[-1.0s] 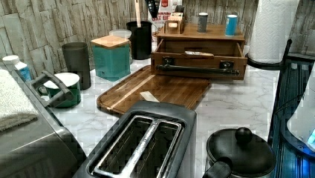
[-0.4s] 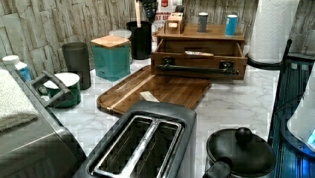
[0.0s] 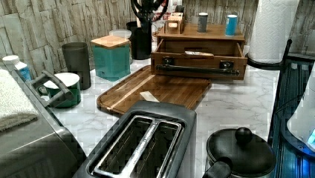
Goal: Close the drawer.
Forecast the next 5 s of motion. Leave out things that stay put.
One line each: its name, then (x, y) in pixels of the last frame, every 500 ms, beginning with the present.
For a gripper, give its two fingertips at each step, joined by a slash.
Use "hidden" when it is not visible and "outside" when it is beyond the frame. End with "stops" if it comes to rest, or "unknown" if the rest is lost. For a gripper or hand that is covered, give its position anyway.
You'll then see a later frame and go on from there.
wooden drawer with black handle: (198, 61) (198, 61) (198, 61) (198, 61) (198, 61) (198, 60) (198, 60) (198, 59) (199, 54) (199, 51) (199, 51)
black robot gripper: (147, 34)/(145, 31) (147, 49)/(144, 46) (152, 63)/(150, 60) (164, 76)/(163, 73) (178, 83)/(178, 80) (183, 81)/(183, 78) (189, 79)/(189, 76) (193, 76)/(193, 73) (192, 69)/(192, 66) (190, 63)/(190, 60) (190, 62)/(190, 60)

